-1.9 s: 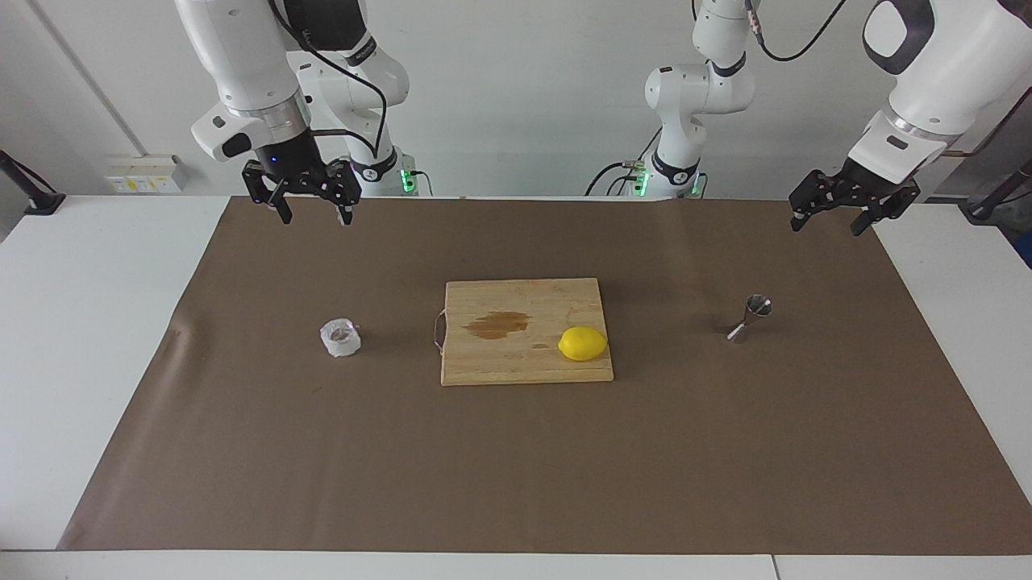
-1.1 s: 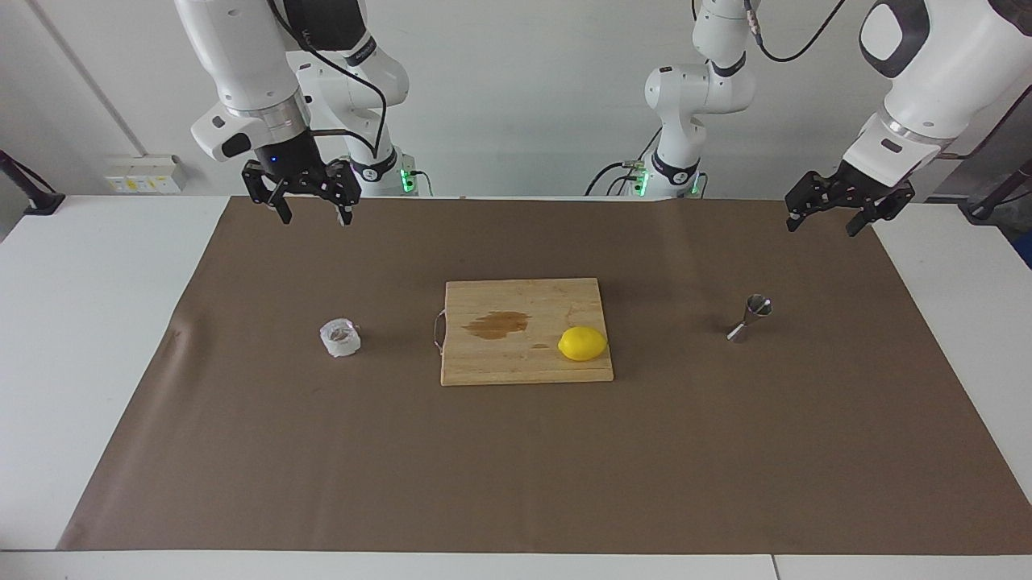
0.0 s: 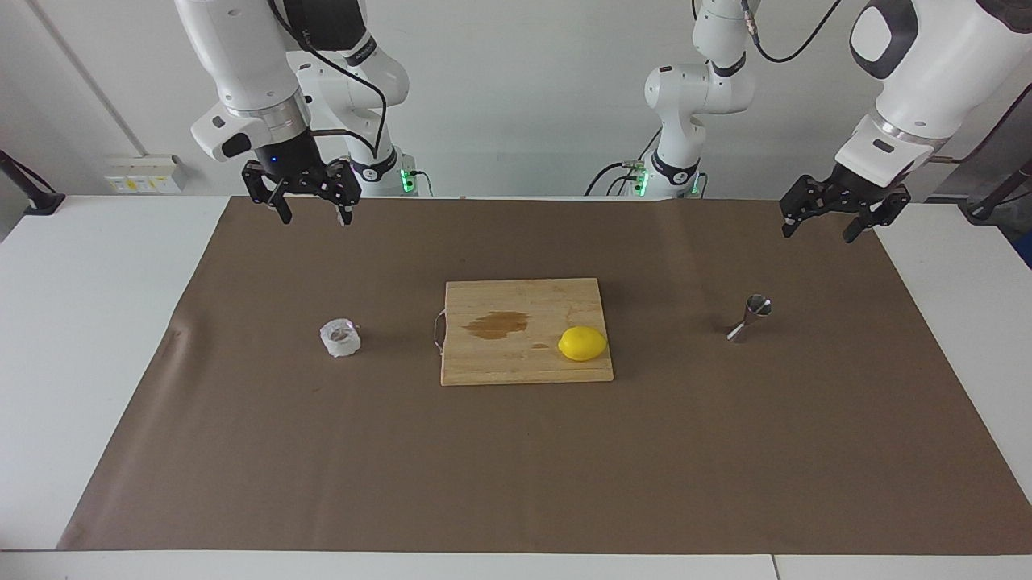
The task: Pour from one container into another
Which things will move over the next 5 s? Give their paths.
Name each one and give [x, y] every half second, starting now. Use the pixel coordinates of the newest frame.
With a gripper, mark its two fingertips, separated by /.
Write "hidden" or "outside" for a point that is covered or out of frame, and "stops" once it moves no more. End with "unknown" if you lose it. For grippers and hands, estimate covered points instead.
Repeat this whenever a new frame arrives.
robot's left gripper: [790, 232]/[846, 237] [798, 258]/[842, 260] [780, 289]/[809, 284] [772, 304]/[776, 278] [771, 316]/[767, 281] [773, 325]/[764, 287] [776, 331]/[766, 293] [770, 334]/[760, 296] stops

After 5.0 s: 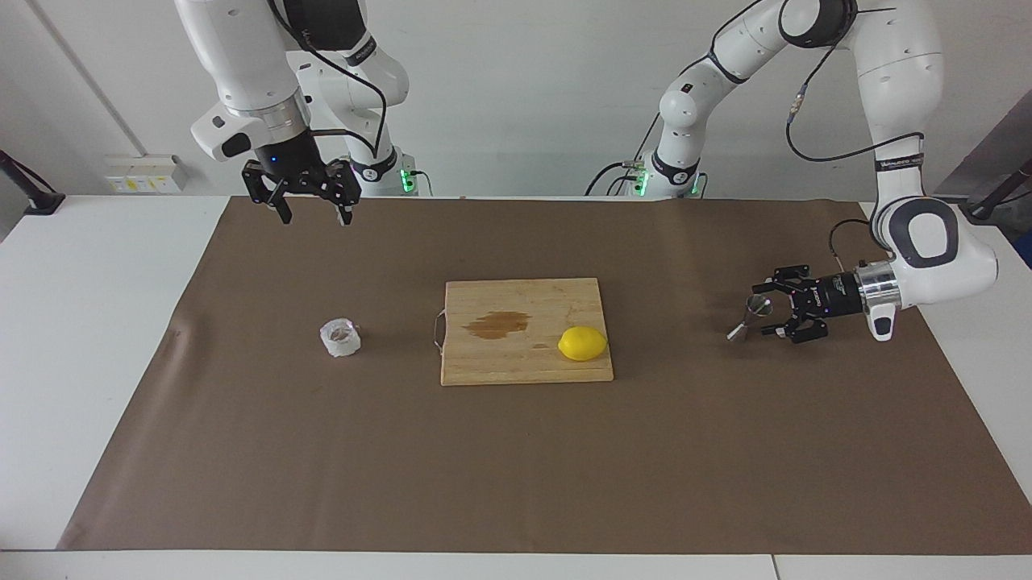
steel jigger: [748, 317] [748, 317] [748, 317] [747, 317] [745, 316] [716, 310] [656, 310] [589, 314] [523, 317] [513, 317] [513, 317]
robot's left gripper: [764, 331]/[756, 294] [763, 330]/[754, 294] [762, 329]/[753, 295] [755, 323]/[751, 303] [755, 323]/[750, 302] [729, 317]/[725, 296] [663, 309]/[660, 286] [587, 329]/[581, 304] [523, 328]/[514, 305] [515, 326]/[505, 305] [515, 327]/[506, 306]

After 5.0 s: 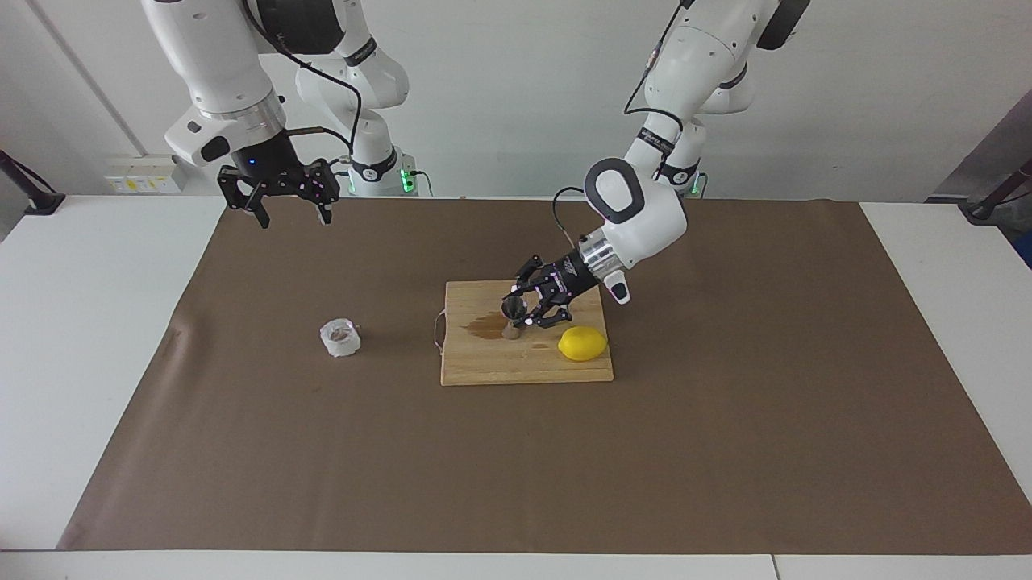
small clear glass cup: [340, 337] [340, 337] [340, 337] [340, 337] [340, 337] [340, 337] [340, 337] [340, 337] [340, 336] [350, 332] [379, 324]
robot's left gripper: [515, 327]/[506, 306] [515, 326]/[506, 306] [523, 332]/[507, 295] [508, 313]/[496, 273] [526, 296]/[522, 259] [554, 296]/[569, 268] [587, 304]/[620, 287] [668, 316]/[714, 317] [721, 290]/[770, 289] [760, 255]/[809, 250] [778, 223]/[830, 217]
robot's right gripper: [270, 223]/[327, 219] [266, 245]/[321, 222] [276, 266]/[313, 231] [302, 300]/[320, 260] [311, 329]/[319, 289] [319, 344]/[322, 304] [328, 351]/[329, 313] [337, 357]/[337, 320] [343, 355]/[344, 324] [347, 351]/[348, 331] [383, 341]/[384, 320]

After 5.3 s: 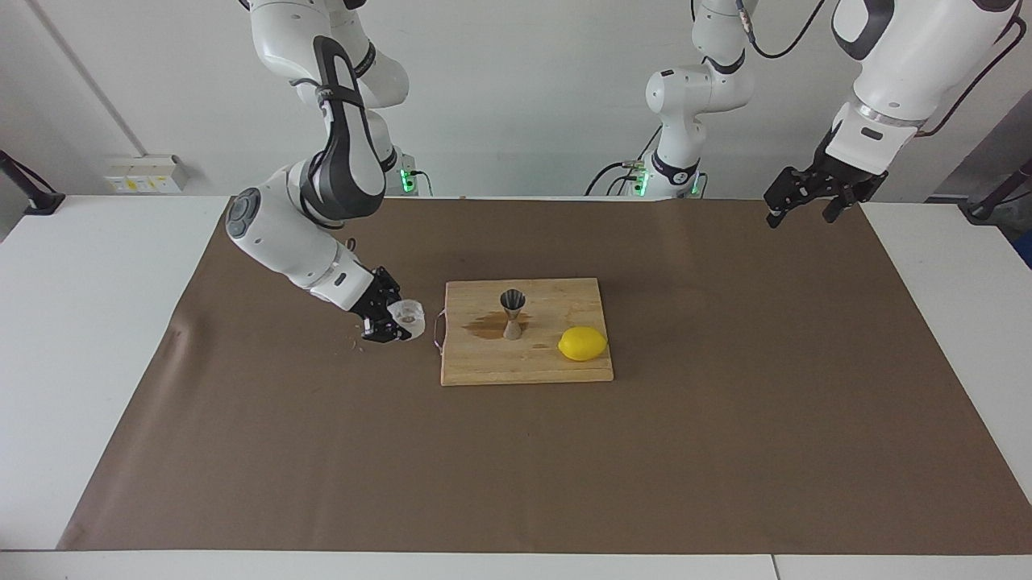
small clear glass cup: [406, 319] [449, 302] [477, 293] [487, 293] [489, 294] [489, 293] [490, 293] [493, 293] [487, 296] [468, 303] [419, 316]
robot's right gripper: [408, 337]/[409, 316] [445, 324]/[446, 303] [471, 314]/[471, 294] [490, 307]/[488, 288] [489, 308]/[484, 290] [492, 306]/[485, 289] [491, 307]/[485, 290] [496, 306]/[492, 287] [486, 311]/[484, 292] [463, 322]/[464, 301] [421, 334]/[420, 313]

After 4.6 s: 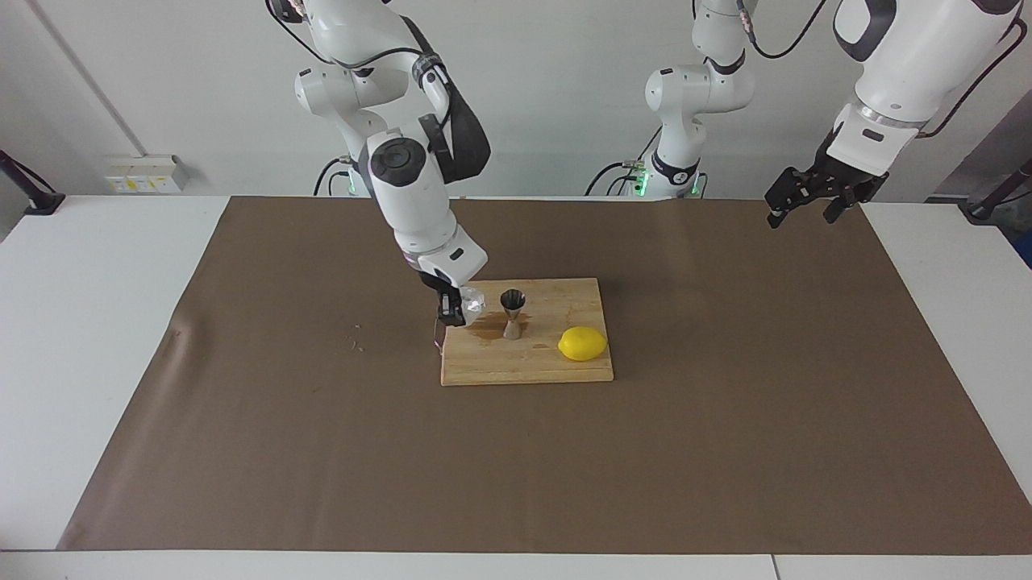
small clear glass cup: [464, 304] [411, 318] [361, 323] [343, 329] stops
robot's right gripper: [458, 325]/[458, 303] [411, 336]/[411, 315] [364, 339]/[365, 320] [349, 344]/[349, 324] [344, 349]/[347, 314] [320, 332]/[338, 294] [296, 320]/[333, 280] [282, 296]/[338, 266] [267, 239]/[332, 235] [271, 210]/[332, 216] [272, 215]/[332, 220]

